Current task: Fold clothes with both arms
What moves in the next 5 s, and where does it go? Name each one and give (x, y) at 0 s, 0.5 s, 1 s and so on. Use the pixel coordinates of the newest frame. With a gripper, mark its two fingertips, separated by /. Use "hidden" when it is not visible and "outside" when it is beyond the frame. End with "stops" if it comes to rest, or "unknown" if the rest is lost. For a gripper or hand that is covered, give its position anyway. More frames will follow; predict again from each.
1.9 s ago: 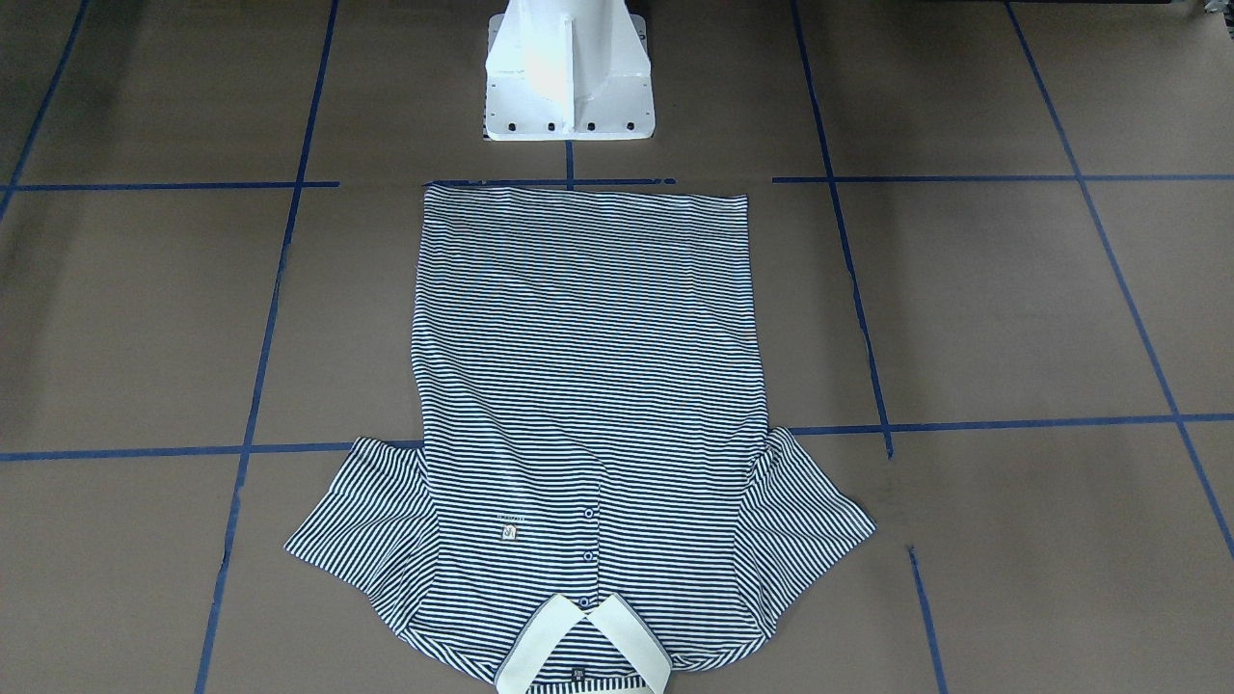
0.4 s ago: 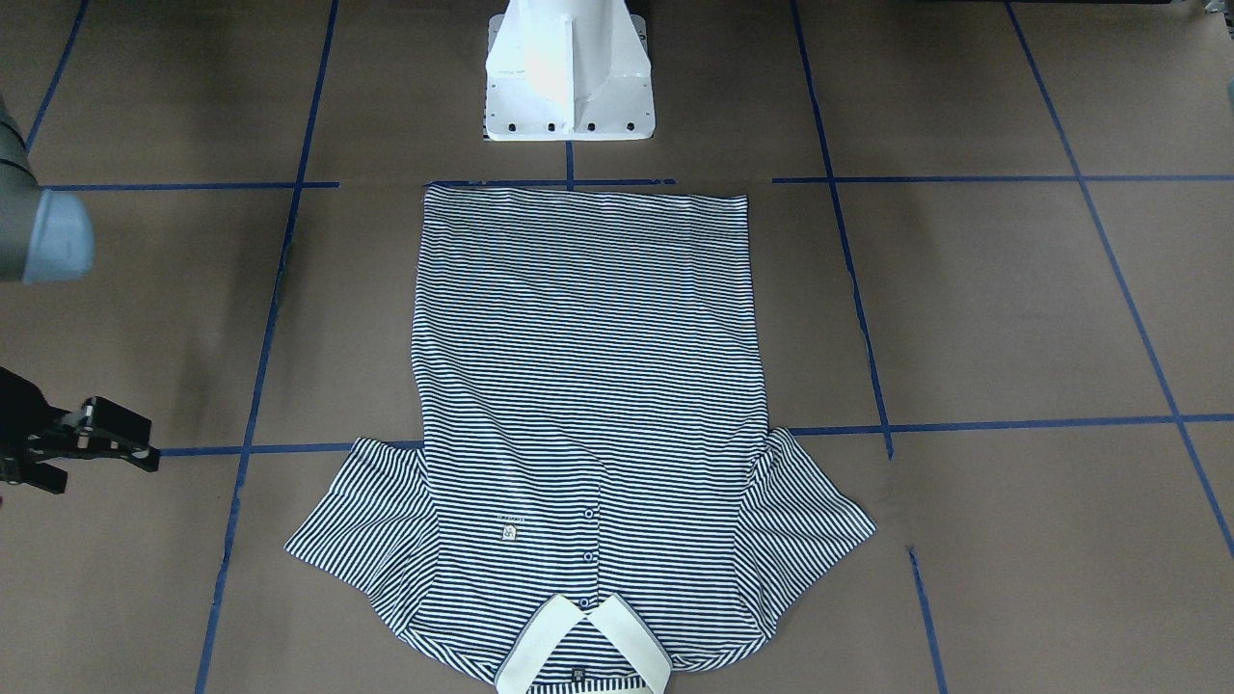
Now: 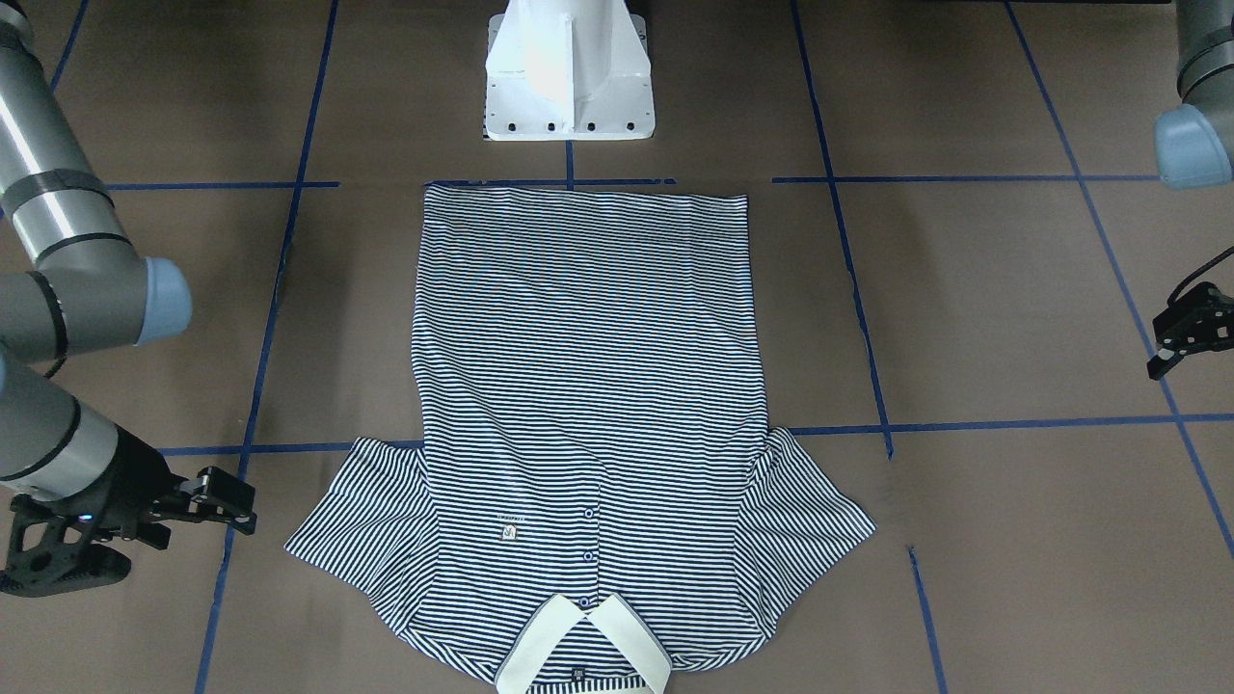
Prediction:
robot's left gripper: outside/(1156, 375) outside/(1146, 379) outside/(1144, 381) outside/(1144, 382) outside/(1143, 386) outside/(1142, 386) outside/(1143, 388) outside/(1142, 390) (1149, 444)/(1060, 424) (996, 495)/(919, 498) (918, 512)/(846, 516)
robot's right gripper: (251, 525)/(171, 540) (323, 538)/(244, 552) (335, 540)/(264, 552) (321, 547)/(285, 553) (314, 551)/(312, 552) (377, 517)/(375, 518) (476, 533)/(473, 534) (516, 546)/(494, 553) (554, 501)/(476, 514) (427, 434)/(345, 435) (323, 418)/(239, 427)

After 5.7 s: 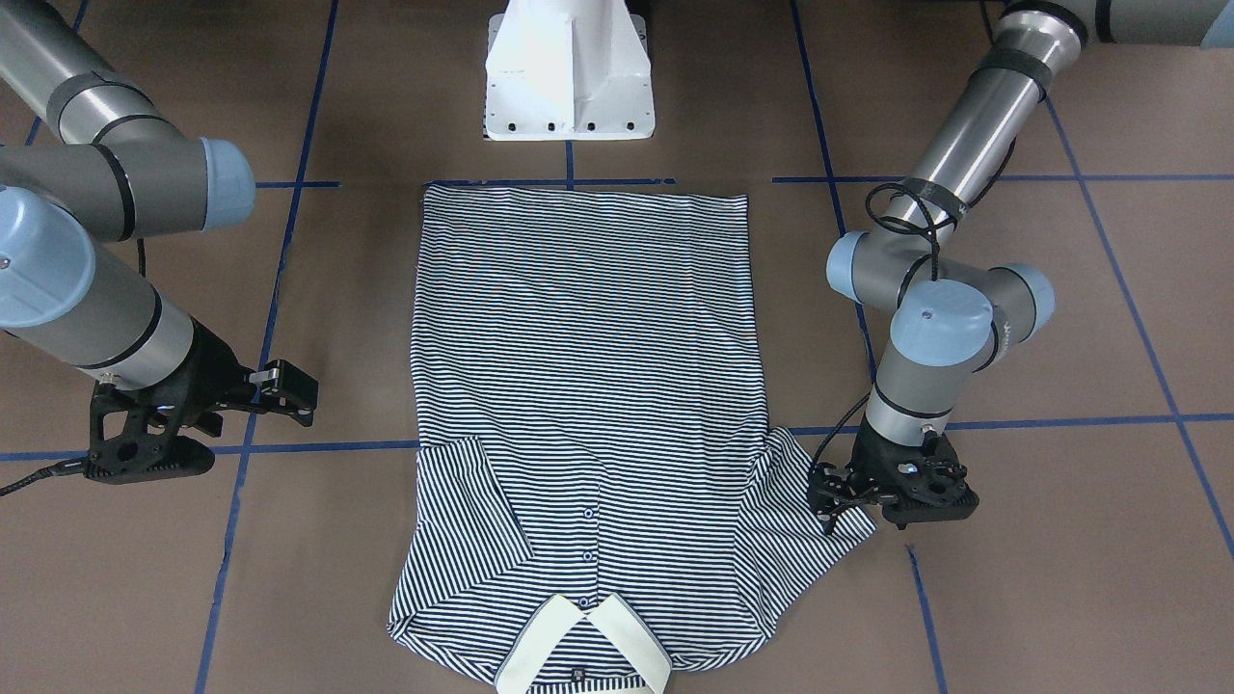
robot's left gripper: (893, 527)/(825, 530) (886, 529)/(826, 531) (846, 535)/(845, 535) (807, 513)/(806, 513) (666, 498)/(665, 498) (659, 512)/(645, 514) (685, 468)/(613, 470) (768, 328)/(696, 323) (824, 278)/(752, 271) (837, 274)/(766, 267) (832, 271)/(762, 264)
robot's right gripper: (309, 418)/(225, 429) (310, 418)/(227, 429) (309, 420)/(225, 431) (308, 421)/(224, 431) (305, 421)/(222, 431) (308, 420)/(225, 432) (318, 406)/(237, 417) (387, 294)/(314, 299) (452, 231)/(388, 230) (454, 214)/(393, 210) (452, 201)/(393, 196)

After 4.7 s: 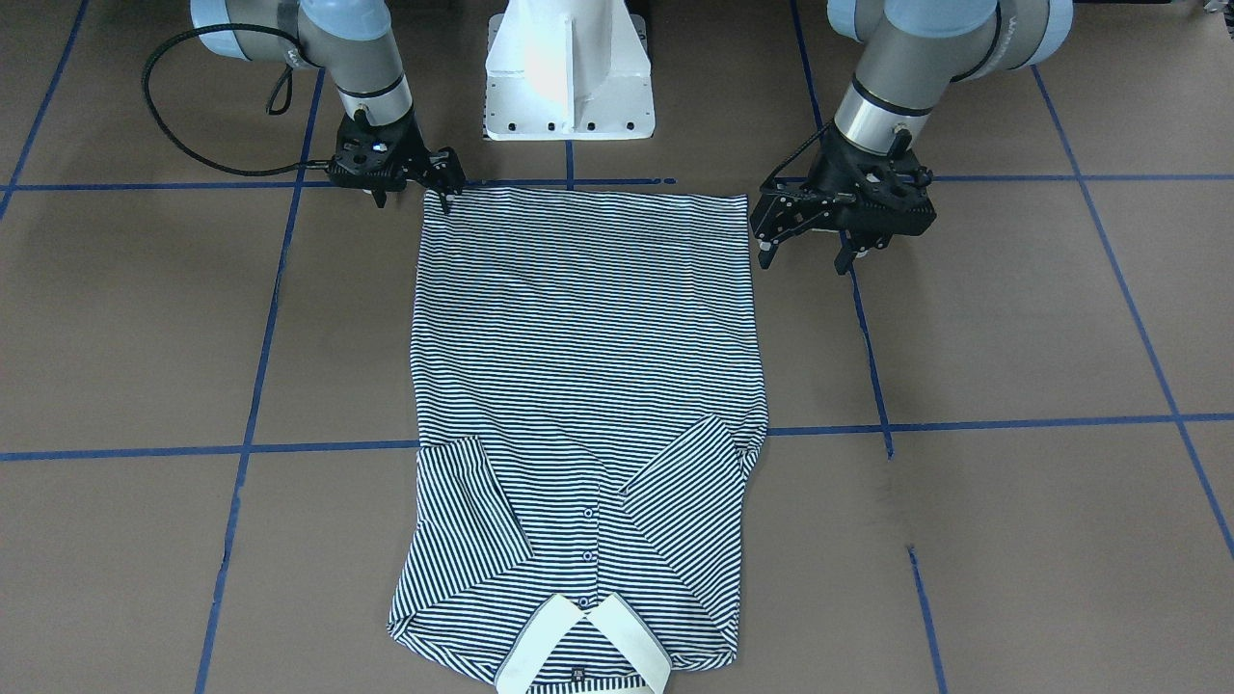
robot's left gripper: (834, 272)/(764, 265) (832, 271)/(761, 264) (831, 269)/(760, 261) (830, 268)/(760, 261) (828, 268)/(758, 260) (812, 256)/(746, 253) (773, 205)/(718, 217) (747, 179)/(697, 194) (747, 187)/(698, 203) (743, 193)/(704, 206) (724, 202)/(719, 204)
robot's right gripper: (448, 210)/(387, 205) (458, 195)/(398, 190) (460, 195)/(401, 191) (454, 198)/(410, 194) (437, 195)/(435, 195) stops

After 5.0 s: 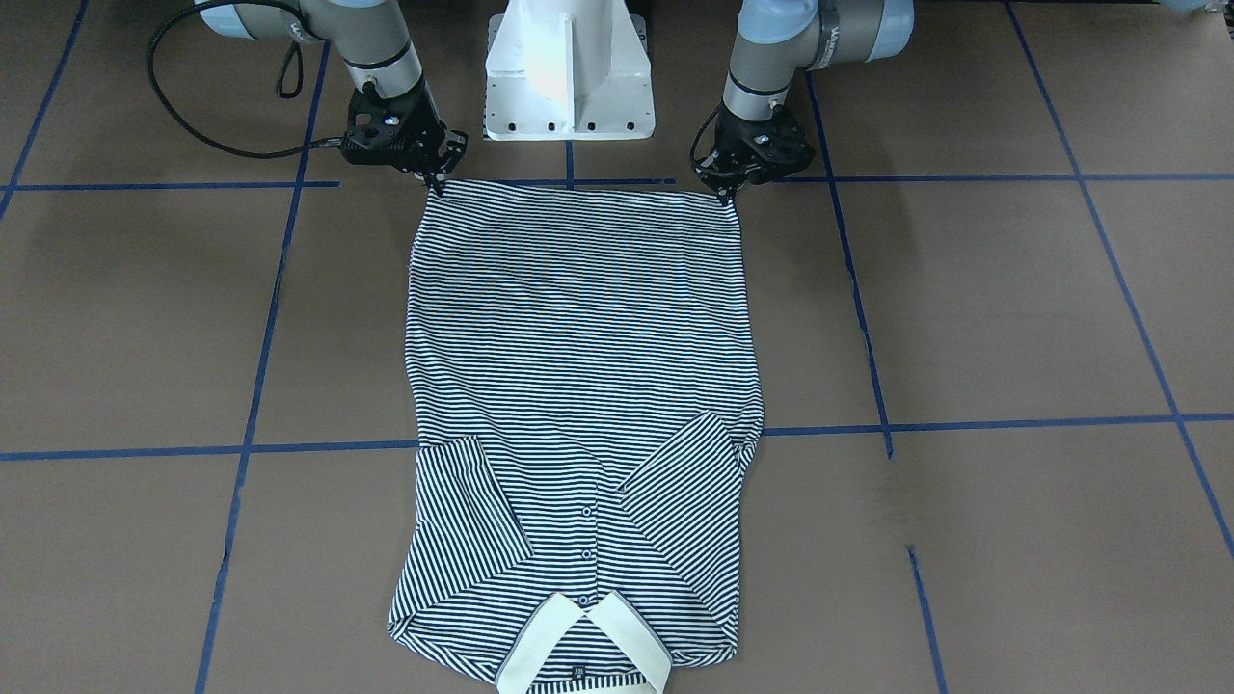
striped polo shirt with white collar: (578, 434) (577, 420) (575, 378) (571, 315) (572, 336) (574, 373) (575, 396) (577, 407) stops
robot's left gripper: (723, 202)/(719, 203) (715, 180)/(714, 181) (711, 115)/(710, 115) (692, 55)/(691, 55) (700, 94)/(699, 94) (725, 204)/(724, 205) (750, 276)/(749, 276) (769, 373)/(768, 374) (789, 398)/(788, 398) (795, 417)/(794, 417) (784, 428)/(783, 428)
robot's right gripper: (440, 191)/(439, 191) (433, 179)/(431, 179) (407, 128)/(406, 128) (403, 77)/(402, 78) (402, 142)/(401, 142) (400, 269)/(398, 270) (398, 356)/(396, 356) (402, 449)/(401, 449) (383, 482)/(381, 483) (389, 494)/(388, 494) (396, 496)/(395, 496)

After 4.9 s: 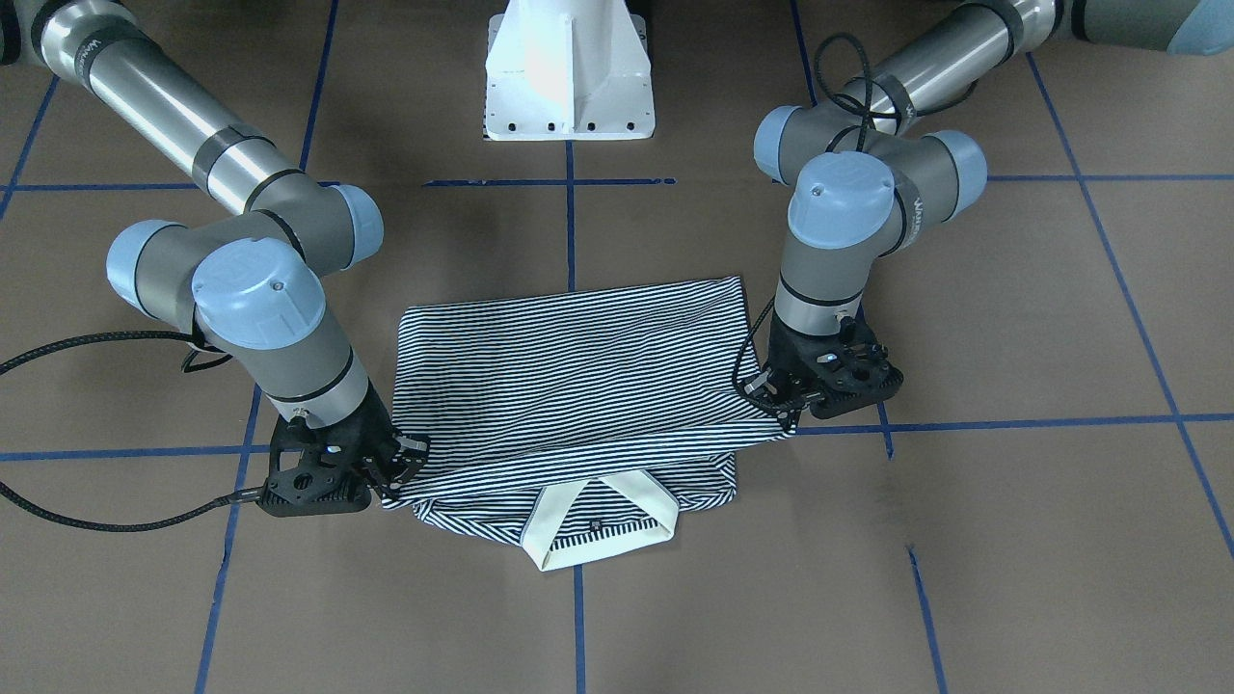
robot's left gripper: (786, 425)/(784, 425) (786, 433)/(785, 433) (784, 433)/(778, 435) (809, 421)/(751, 439) (809, 408)/(740, 427) (805, 395)/(735, 412) (797, 388)/(728, 403) stops
robot's right gripper: (395, 496)/(393, 496) (396, 499)/(394, 499) (400, 501)/(398, 501) (424, 492)/(388, 495) (457, 429)/(385, 437) (459, 339)/(392, 337) (454, 309)/(389, 303) (449, 307)/(385, 300) (445, 318)/(382, 308) stops

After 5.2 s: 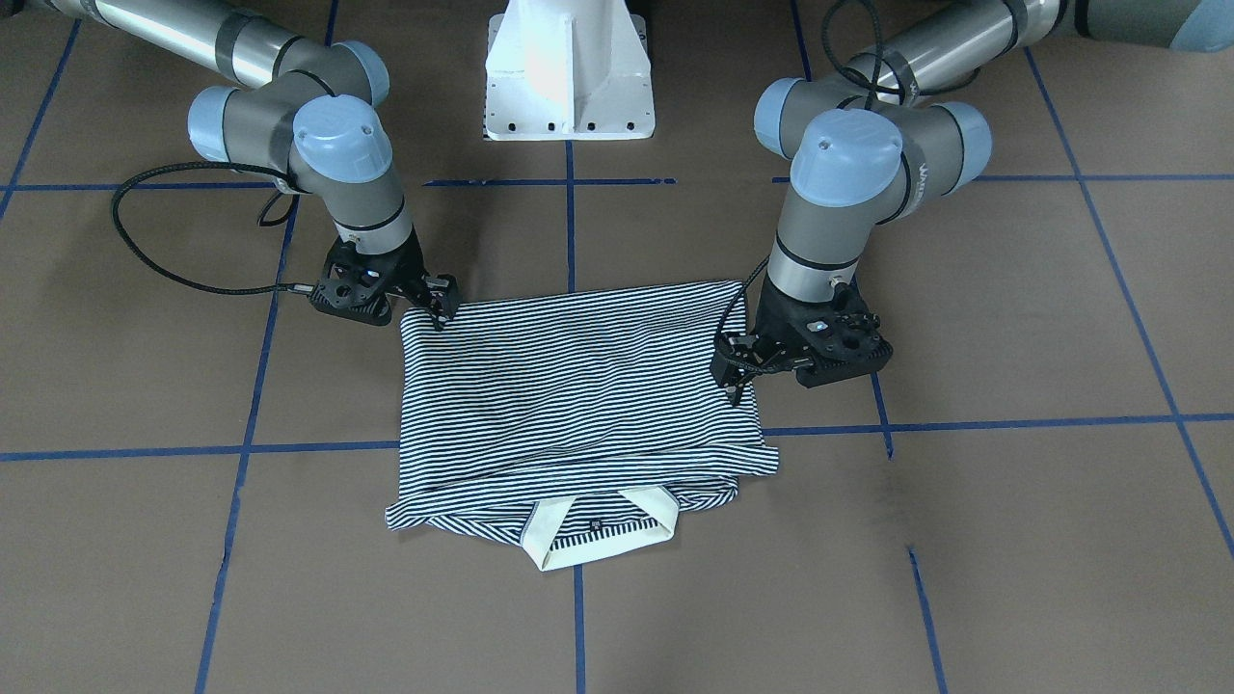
striped polo shirt with white collar: (577, 416) (574, 414) (567, 406) (541, 378) (490, 314) (471, 285) (463, 272) stops
robot's left gripper: (800, 385)/(732, 400) (799, 384)/(730, 399) (795, 383)/(726, 398) (790, 375)/(719, 388) (784, 370)/(713, 381) (775, 363)/(704, 374) (739, 316)/(673, 327) (681, 228)/(629, 249) (654, 187)/(608, 212) stops
robot's right gripper: (441, 325)/(391, 313) (420, 320)/(417, 319) (418, 310)/(417, 310) (400, 259)/(399, 259) (367, 179)/(365, 179) (351, 140)/(343, 136) (394, 151)/(348, 128) (422, 183)/(355, 163) (427, 194)/(357, 182) stops

